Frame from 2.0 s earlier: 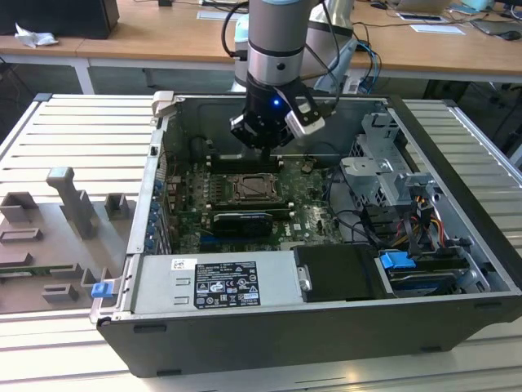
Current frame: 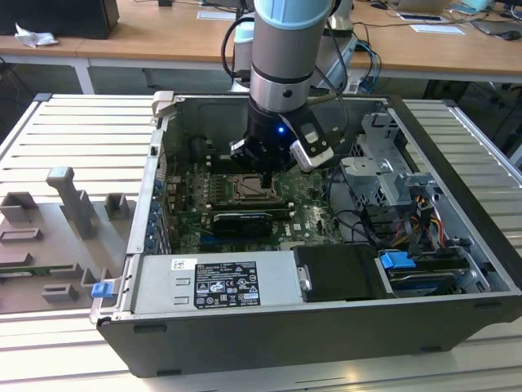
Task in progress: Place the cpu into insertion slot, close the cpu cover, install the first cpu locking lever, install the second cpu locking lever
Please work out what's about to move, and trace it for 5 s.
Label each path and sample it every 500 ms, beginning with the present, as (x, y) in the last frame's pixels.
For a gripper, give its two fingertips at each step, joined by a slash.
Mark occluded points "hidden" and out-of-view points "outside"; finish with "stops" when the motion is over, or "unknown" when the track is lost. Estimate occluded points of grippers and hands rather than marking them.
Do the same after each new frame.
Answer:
metal cpu locking lever: (249, 188) (249, 190) (248, 191) (248, 193) (248, 195) (247, 196) stops
gripper: (267, 188)/(266, 188) (261, 191)/(261, 191) (247, 194)/(247, 194) (246, 198)/(246, 199) (243, 201)/(242, 201) (239, 201)/(238, 201) (237, 204)/(237, 204) (236, 205)/(235, 205) (233, 204)/(233, 204) stops

